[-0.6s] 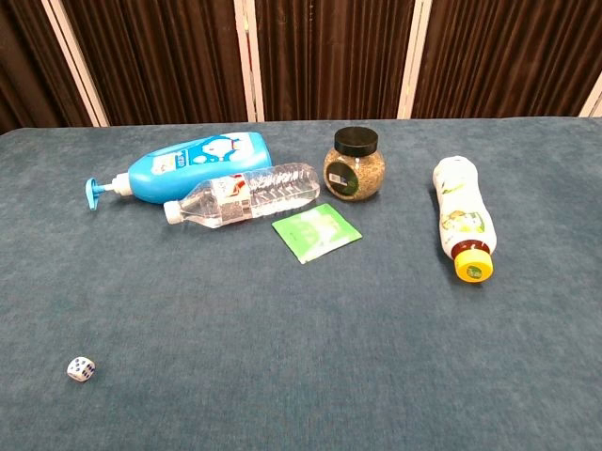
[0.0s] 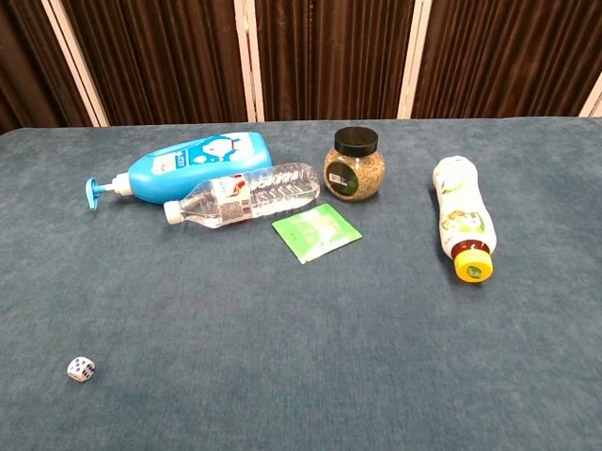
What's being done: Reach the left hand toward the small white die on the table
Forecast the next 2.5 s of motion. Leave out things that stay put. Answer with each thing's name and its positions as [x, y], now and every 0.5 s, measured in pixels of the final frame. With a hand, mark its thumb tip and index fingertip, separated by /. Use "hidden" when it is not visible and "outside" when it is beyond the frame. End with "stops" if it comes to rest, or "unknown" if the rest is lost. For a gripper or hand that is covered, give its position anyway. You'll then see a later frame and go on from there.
small white die: [81, 369] [81, 369] [81, 369] [80, 374] [76, 381] [76, 381]
left robot hand: outside [0, 352]/[38, 304] [0, 413]/[72, 363] [0, 432]/[70, 377] [0, 428]/[54, 372] outside

